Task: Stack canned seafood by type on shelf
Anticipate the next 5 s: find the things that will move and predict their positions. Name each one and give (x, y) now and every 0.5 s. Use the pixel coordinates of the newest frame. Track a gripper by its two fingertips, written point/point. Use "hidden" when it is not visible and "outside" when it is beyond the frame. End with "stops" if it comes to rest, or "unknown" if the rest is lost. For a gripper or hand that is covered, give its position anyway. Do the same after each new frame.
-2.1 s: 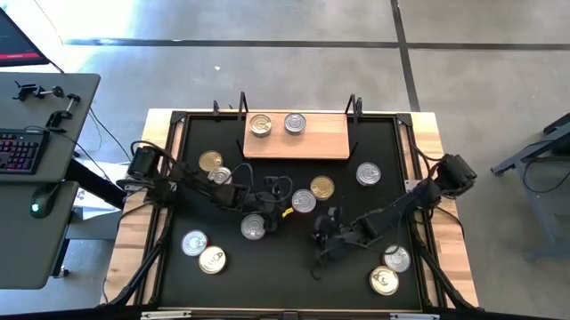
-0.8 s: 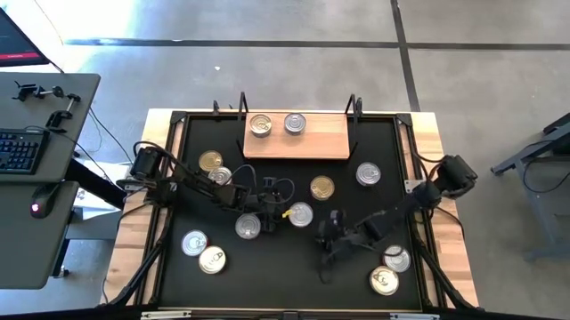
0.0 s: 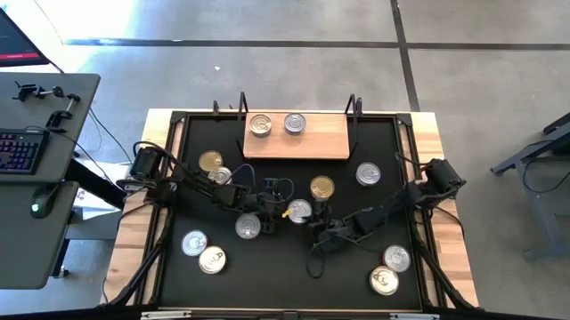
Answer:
red can with silver lid: (299, 212) (305, 214) (308, 214) (302, 199) (298, 171) (297, 171) (296, 171) (298, 175) (297, 183) (288, 191) (280, 197)
left gripper: (298, 200)/(291, 224) (287, 204)/(279, 233) (256, 205)/(246, 234) (245, 206)/(233, 235) (244, 206)/(232, 235) (243, 207)/(232, 235) (243, 208)/(231, 236) (242, 208)/(231, 236) (246, 207)/(235, 236) (256, 205)/(247, 234) (265, 202)/(258, 231)
right gripper: (297, 223)/(306, 202) (299, 224)/(311, 205) (301, 223)/(314, 205) (297, 209)/(308, 191) (296, 183)/(301, 163) (296, 182)/(299, 162) (295, 182)/(298, 161) (296, 185)/(299, 165) (295, 194)/(299, 174) (287, 201)/(290, 181) (281, 208)/(283, 187)

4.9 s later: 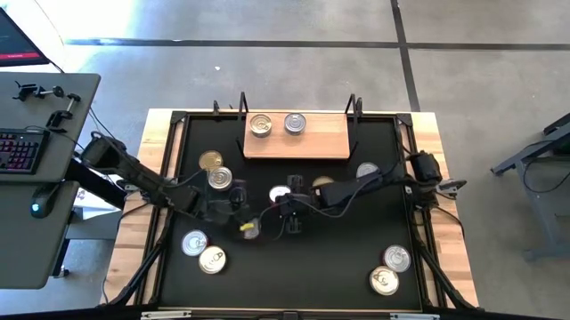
red can with silver lid: (281, 196) (280, 198) (280, 200) (281, 200) (283, 199) (289, 195) (299, 187) (309, 180) (316, 168) (323, 154) (328, 139)
left gripper: (264, 203)/(256, 232) (271, 198)/(266, 225) (279, 192)/(277, 218) (283, 190)/(280, 213) (285, 190)/(280, 211) (281, 187)/(277, 210) (274, 184)/(270, 209) (267, 181)/(264, 208) (259, 186)/(257, 208) (252, 196)/(251, 208) (247, 204)/(246, 208)
right gripper: (281, 207)/(282, 187) (281, 210)/(284, 188) (281, 213)/(285, 189) (296, 228)/(308, 204) (301, 232)/(317, 211) (301, 221)/(317, 202) (304, 207)/(318, 188) (306, 192)/(318, 174) (312, 178)/(321, 160) (320, 164)/(325, 145) (327, 149)/(329, 129)

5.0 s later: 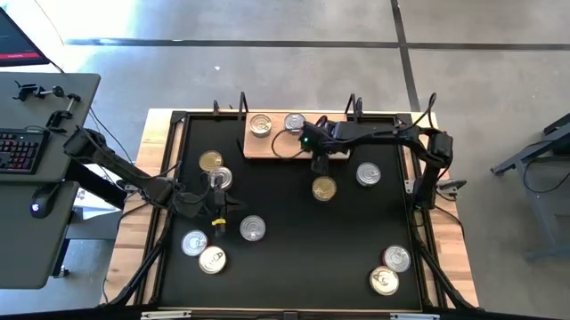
red can with silver lid: (328, 139) (330, 131) (331, 127) stops
right gripper: (327, 149)/(329, 129) (327, 140)/(335, 121) (327, 137)/(337, 117) (327, 135)/(338, 116) stops

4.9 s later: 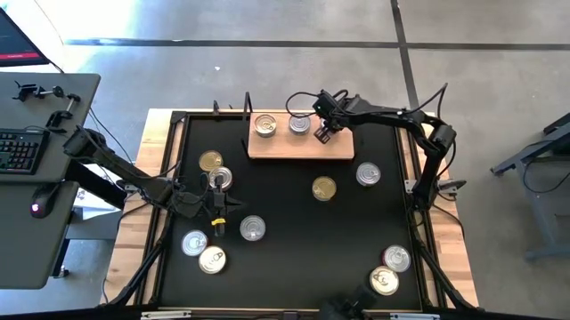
left gripper: (247, 203)/(246, 207) (247, 203)/(246, 207) (247, 203)/(246, 207) (247, 203)/(246, 207) (247, 203)/(246, 207) (247, 203)/(246, 207) (251, 203)/(251, 208) (254, 203)/(254, 207) (257, 202)/(257, 207) (259, 202)/(259, 206) (249, 220)/(248, 226)
right gripper: (327, 135)/(340, 115) (323, 136)/(338, 114) (316, 136)/(331, 113) (314, 137)/(329, 114) (313, 136)/(327, 113) (305, 173)/(313, 148) (317, 199)/(329, 177) (330, 212)/(343, 191) (341, 222)/(355, 202) (352, 233)/(366, 212) (331, 221)/(349, 204)

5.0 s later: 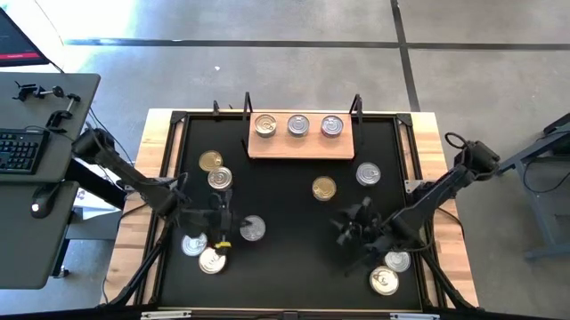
pink-labelled can with gold pull-tab lid: (220, 178) (220, 178) (220, 178) (220, 178) (220, 178) (223, 175) (238, 195) (254, 192) (267, 189) (275, 186) (276, 189)
left gripper: (249, 220)/(248, 226) (226, 197)/(219, 226) (217, 186)/(231, 201) (213, 181)/(233, 191) (211, 178)/(232, 185) (213, 175)/(233, 181) (234, 195)/(240, 202) (248, 191)/(254, 200) (261, 186)/(266, 196) (269, 183)/(273, 194) (272, 186)/(274, 195)
right gripper: (331, 221)/(349, 204) (323, 203)/(331, 193) (320, 206)/(327, 197) (319, 205)/(326, 197) (319, 202)/(325, 195) (319, 202)/(325, 195) (319, 202)/(325, 195) (318, 204)/(325, 196) (318, 204)/(325, 196) (318, 204)/(325, 196) (313, 213)/(320, 204)

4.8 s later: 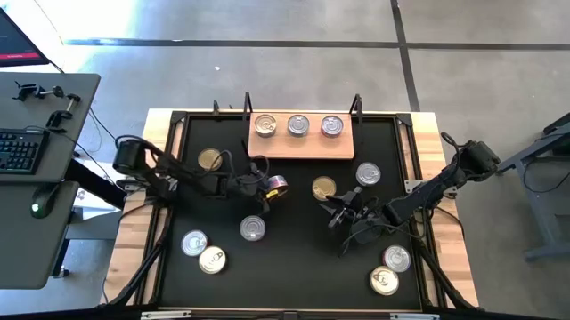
pink-labelled can with gold pull-tab lid: (276, 186) (275, 193) (271, 199) (270, 198) (269, 200) (266, 201) (266, 195) (267, 200) (279, 213) (290, 227) (290, 231)
left gripper: (271, 182)/(274, 193) (274, 191)/(273, 198) (273, 196)/(270, 202) (273, 196)/(270, 202) (271, 198)/(269, 203) (269, 198)/(266, 204) (271, 192)/(267, 197) (276, 189)/(268, 200) (272, 198)/(265, 212) (268, 206)/(261, 223) (279, 205)/(274, 225)
right gripper: (318, 204)/(325, 196) (305, 226)/(311, 215) (283, 233)/(287, 221) (276, 214)/(279, 207) (271, 205)/(274, 200) (265, 204)/(269, 199) (268, 197)/(272, 193) (267, 204)/(271, 199) (280, 216)/(284, 210) (293, 229)/(297, 221) (293, 235)/(297, 228)

